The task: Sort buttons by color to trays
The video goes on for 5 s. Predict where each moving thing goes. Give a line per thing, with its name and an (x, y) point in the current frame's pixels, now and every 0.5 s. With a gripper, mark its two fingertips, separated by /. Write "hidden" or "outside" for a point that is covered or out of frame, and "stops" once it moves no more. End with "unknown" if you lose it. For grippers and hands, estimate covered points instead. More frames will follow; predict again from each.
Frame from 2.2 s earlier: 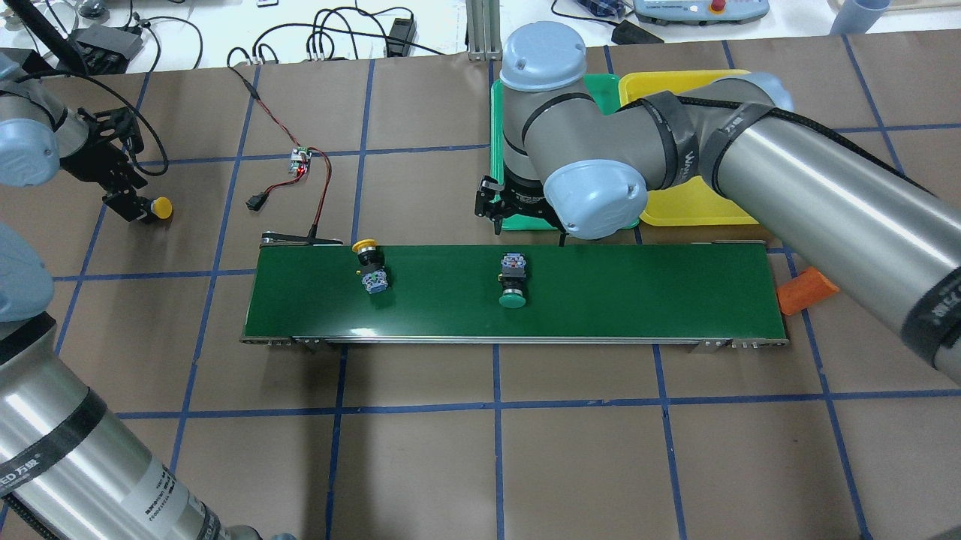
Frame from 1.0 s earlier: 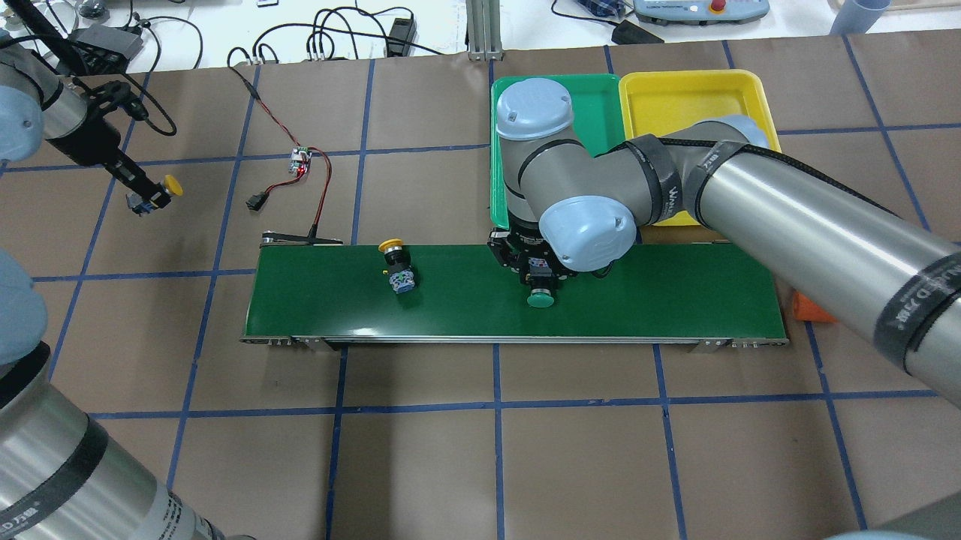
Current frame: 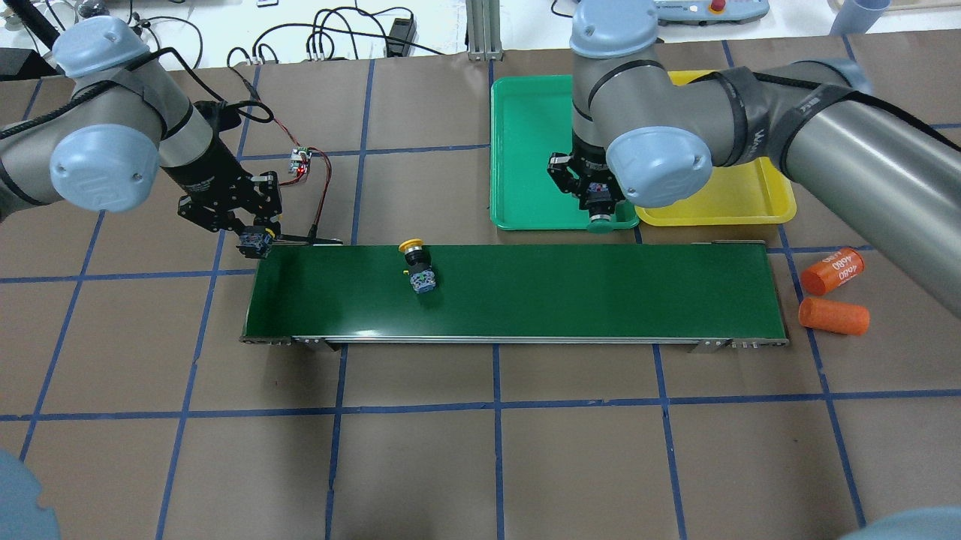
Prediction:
green push button: (599, 201) (598, 164) (591, 155) (580, 174) hidden hidden hidden hidden hidden hidden hidden
yellow push button: (417, 267) (430, 266) (437, 266) (452, 266) (463, 266) (475, 266) (486, 266) (498, 266) (511, 266) (522, 266) (532, 267)
yellow push button: (257, 237) (294, 273) (303, 280) (321, 280) (333, 280) (346, 280) (357, 280) (368, 280) (379, 280) (390, 280) (401, 280)
robot's left gripper: (254, 240)/(279, 232) (288, 274)/(313, 263) (292, 282)/(325, 268) (272, 244)/(330, 225) (256, 187)/(327, 180) (229, 193)/(303, 186) (218, 188)/(294, 182) (207, 190)/(284, 185) stops
robot's right gripper: (587, 203)/(612, 207) (588, 157)/(612, 160) (576, 150)/(598, 153) (568, 156)/(596, 160) (566, 143)/(622, 151) (586, 179)/(654, 187) (538, 224)/(603, 228) (501, 250)/(562, 254) (499, 270)/(558, 274) (499, 272)/(555, 276) (515, 268)/(550, 270)

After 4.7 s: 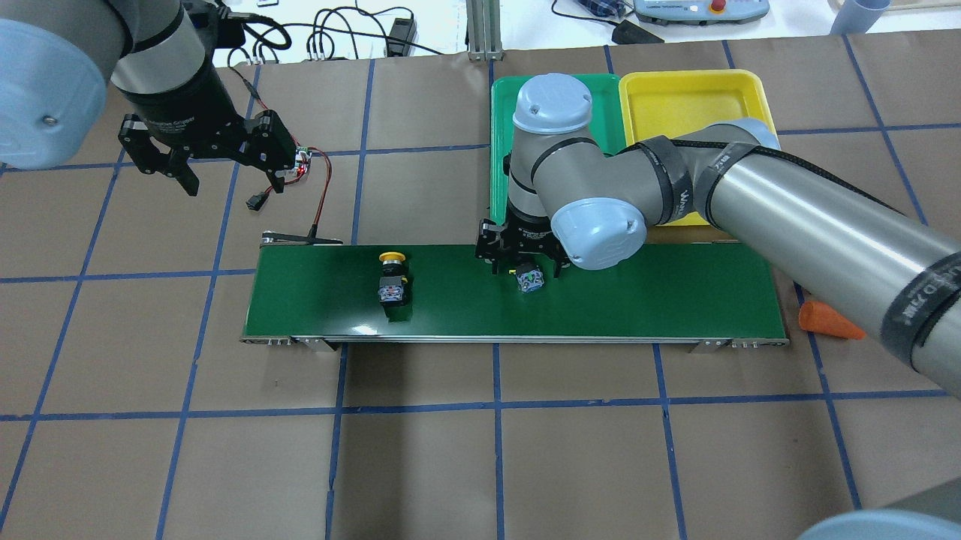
yellow push button: (526, 266) (540, 261) (581, 228) (648, 209) (715, 190) (759, 177) (760, 177) (761, 177) hidden hidden hidden
yellow push button: (393, 280) (404, 280) (414, 279) (425, 279) (436, 279) (447, 279) (457, 279) (467, 279) (478, 279) (489, 279) (500, 279)
robot's right gripper: (499, 269)/(555, 273) (521, 267)/(546, 268) (581, 217)/(607, 219) (711, 160)/(737, 165) (748, 162)/(773, 166) (749, 163)/(783, 168) (750, 142)/(811, 151) (720, 173)/(792, 186) (618, 234)/(688, 247) (557, 244)/(622, 253) (516, 246)/(577, 253)

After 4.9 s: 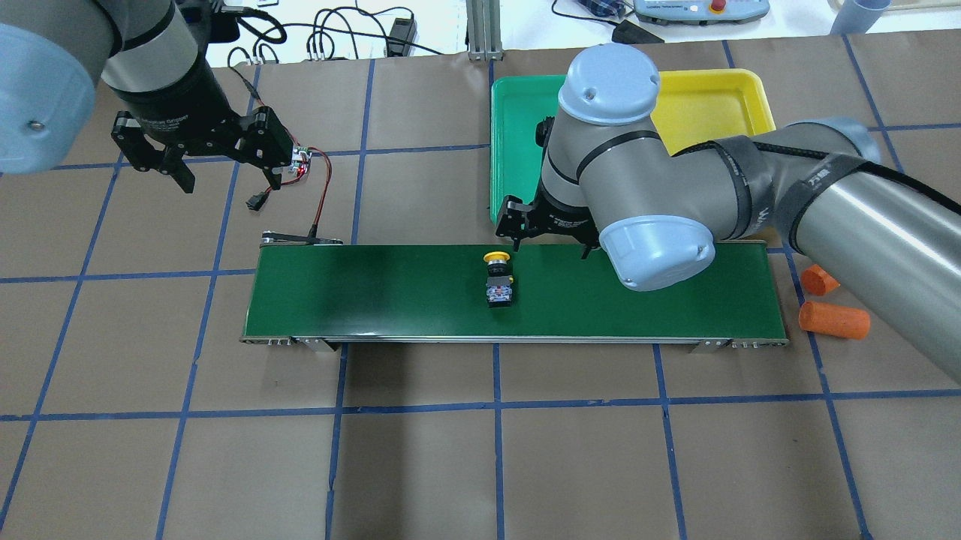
yellow push button: (499, 279) (510, 279) (521, 279) (532, 279) (549, 270) (626, 208) (728, 164) (730, 178) (735, 181) (736, 181) hidden
robot's right gripper: (520, 245)/(582, 253) (495, 257)/(554, 262) (495, 267)/(552, 271) (520, 272)/(556, 274) (550, 254)/(571, 255) (660, 171)/(683, 172) (735, 154)/(756, 154) (732, 162)/(753, 162) (724, 162)/(779, 162) (732, 163)/(806, 169) (724, 213)/(814, 215)

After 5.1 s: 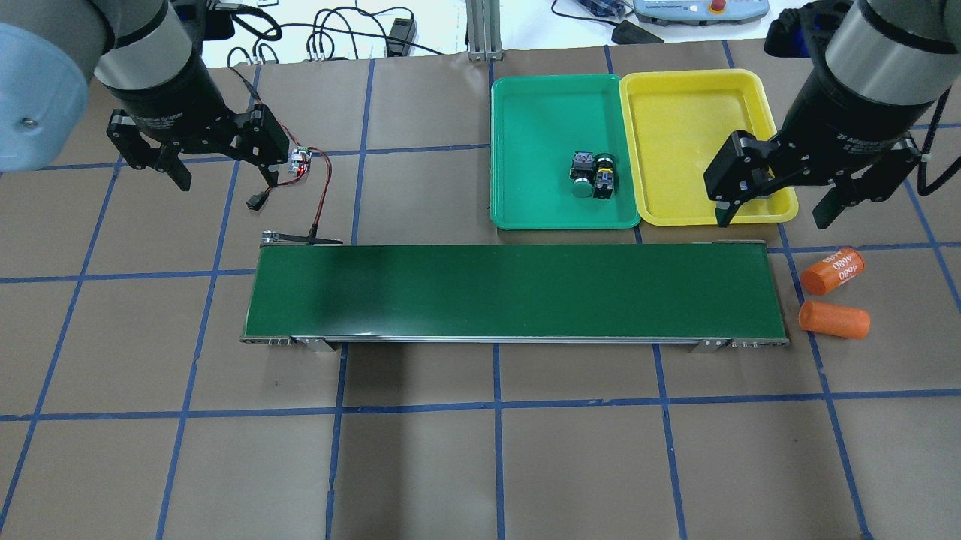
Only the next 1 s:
robot's right gripper: (723, 220)/(813, 222) (715, 241)/(806, 246) (702, 234)/(791, 236)

